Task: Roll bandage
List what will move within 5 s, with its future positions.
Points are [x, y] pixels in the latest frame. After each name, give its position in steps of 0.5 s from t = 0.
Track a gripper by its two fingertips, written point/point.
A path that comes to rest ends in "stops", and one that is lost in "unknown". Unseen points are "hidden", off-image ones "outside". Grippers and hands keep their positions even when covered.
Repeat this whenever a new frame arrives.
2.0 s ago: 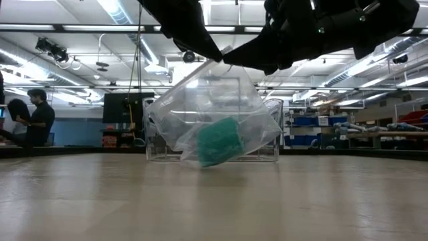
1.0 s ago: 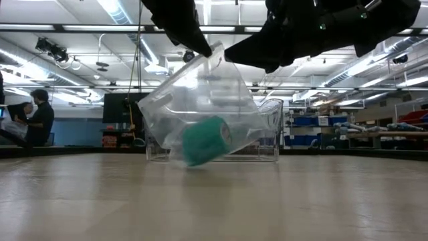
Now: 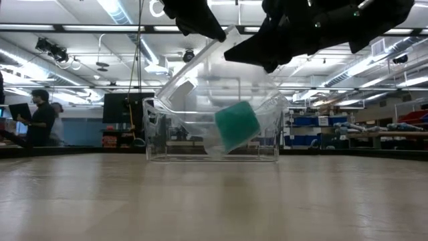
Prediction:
clear zip bag: [221, 97] [219, 95] [222, 95] [233, 100] [221, 106] [210, 105] [215, 101] [212, 105] [200, 113] [206, 109] [217, 103]
green bandage roll: [237, 125] [235, 125] [238, 122] [256, 119] [239, 129] [218, 136] [221, 133] [221, 135] [209, 142] [213, 141] [228, 136]
robot's left gripper: [224, 40]/[224, 39] [227, 37]/[227, 34] [228, 36]/[228, 35] [219, 56]/[219, 56] [212, 64]/[211, 63] [217, 48]/[217, 47] [222, 44]/[222, 43] [225, 44]/[225, 44] [206, 66]/[206, 65] [214, 58]/[214, 57] [229, 43]/[229, 42]
robot's right gripper: [225, 56]/[225, 56] [225, 55]/[225, 55] [224, 52]/[224, 52] [225, 53]/[225, 53] [228, 52]/[228, 53] [233, 30]/[232, 36] [226, 30]/[225, 35] [225, 37]/[225, 37] [226, 43]/[226, 43] [229, 44]/[227, 51] [229, 46]/[228, 50]

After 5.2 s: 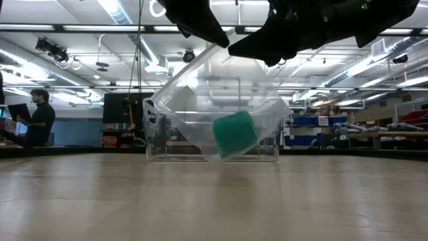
clear zip bag: [222, 100] [228, 105] [219, 104] [217, 105] [222, 108] [226, 112] [231, 102] [250, 92] [239, 95] [219, 101] [215, 102]
green bandage roll: [235, 134] [245, 134] [235, 136] [232, 137] [238, 138] [244, 139] [247, 137] [259, 122] [250, 128] [235, 141] [211, 141]
robot's left gripper: [227, 45]/[227, 44] [215, 57]/[215, 56] [208, 63]/[208, 63] [221, 38]/[221, 37] [226, 34]/[226, 33] [204, 71]/[203, 71] [211, 59]/[210, 58] [229, 38]/[229, 36] [228, 40]/[228, 39] [210, 50]/[209, 49] [207, 45]/[206, 45]
robot's right gripper: [229, 50]/[229, 50] [228, 50]/[228, 50] [226, 34]/[226, 35] [228, 32]/[226, 39] [226, 40]/[226, 40] [226, 37]/[226, 37] [227, 22]/[227, 23] [226, 19]/[225, 25] [226, 30]/[226, 30] [229, 18]/[229, 18] [228, 26]/[227, 32]

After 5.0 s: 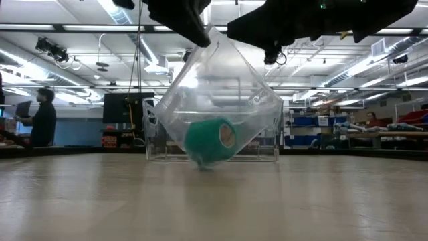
clear zip bag: [215, 102] [237, 82] [259, 51] [281, 20] [278, 19] [300, 21] [247, 57] [233, 74] [244, 79] [248, 82] [250, 83]
green bandage roll: [211, 141] [225, 120] [253, 74] [281, 28] [279, 28] [299, 37] [250, 92] [238, 115] [249, 117] [254, 118] [257, 119]
robot's left gripper: [207, 45]/[206, 45] [225, 11]/[222, 12] outside outside outside outside outside [225, 2]/outside [214, 22]/[221, 5] [217, 38]/[223, 28] [227, 34]/[229, 31]
robot's right gripper: [228, 26]/[227, 32] [236, 33]/[233, 39] [272, 3]/[261, 9] outside/[265, 1] [273, 13]/[271, 14] [273, 30]/[273, 30] [275, 57]/[275, 57] [281, 63]/[281, 63] [283, 68]/[283, 68] [287, 60]/[287, 60] [288, 61]/[288, 61]

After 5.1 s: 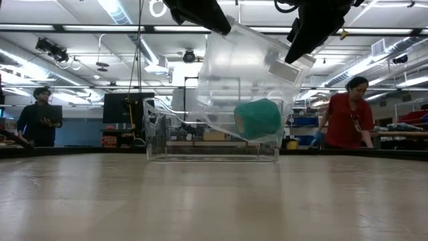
clear zip bag: [250, 84] [253, 83] [258, 82] [257, 82] [255, 83] [244, 86] [233, 89] [233, 90] [247, 102] [248, 106] [245, 105]
green bandage roll: [257, 119] [259, 120] [261, 117] [262, 118] [259, 118] [240, 120] [221, 122] [220, 123] [243, 139] [250, 145] [250, 145]
robot's left gripper: [228, 33]/[229, 32] [227, 37]/[227, 37] [232, 31]/[232, 31] [230, 33]/[230, 33] [232, 31]/[232, 31] [231, 33]/[231, 33] [229, 34]/[229, 34] [229, 34]/[229, 34] [229, 46]/[229, 46] [221, 53]/[221, 53] [220, 55]/[220, 55]
robot's right gripper: [288, 61]/[288, 61] [286, 37]/[282, 43] [240, 25]/[238, 31] [231, 21]/[229, 26] [230, 23]/[230, 23] [241, 39]/[241, 39] [263, 60]/[262, 60] [293, 77]/[293, 77] [307, 76]/[304, 78] [295, 22]/[284, 30] [267, 49]/[258, 50]

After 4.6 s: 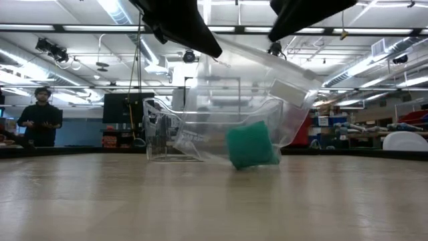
clear zip bag: [247, 106] [245, 105] [243, 105] [243, 105] [244, 107] [246, 105] [249, 107] [253, 112] [257, 116] stops
green bandage roll: [250, 145] [250, 145] [250, 145] [249, 145] [249, 145] [239, 143] [233, 142] [235, 143] [237, 145] stops
robot's left gripper: [220, 54]/[220, 54] [220, 54]/[220, 54] [225, 48]/[225, 48] [214, 64]/[214, 64] [220, 70]/[218, 69] [233, 68]/[233, 68] [242, 52]/[242, 50] [245, 70]/[244, 69] [246, 77]/[246, 76] stops
robot's right gripper: [282, 33]/[272, 39] [267, 49]/[258, 50] [257, 55]/[249, 56] [253, 81]/[231, 73] [264, 104]/[231, 84] [272, 103]/[238, 84] [258, 42]/[225, 35] [268, 82]/[234, 73] [274, 87]/[241, 78] [286, 76]/[253, 68] [355, 18]/[314, 42]

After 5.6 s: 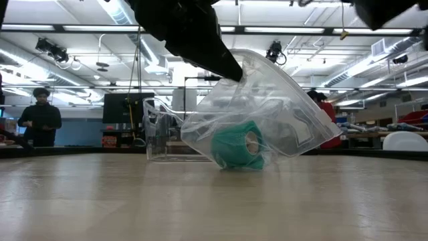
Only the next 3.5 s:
blue bandage roll: hidden hidden hidden hidden hidden hidden [330, 86] [309, 70]
robot's left gripper: [244, 79]/[244, 79] [241, 83]/[240, 83] [240, 84]/[240, 83] [239, 84]/[239, 84] [239, 85]/[239, 85] [239, 85]/[238, 85] [240, 87]/[239, 87] [247, 80]/[247, 79]
robot's right gripper: outside outside outside outside outside outside [387, 121]/[378, 115] [308, 80]/[301, 76]

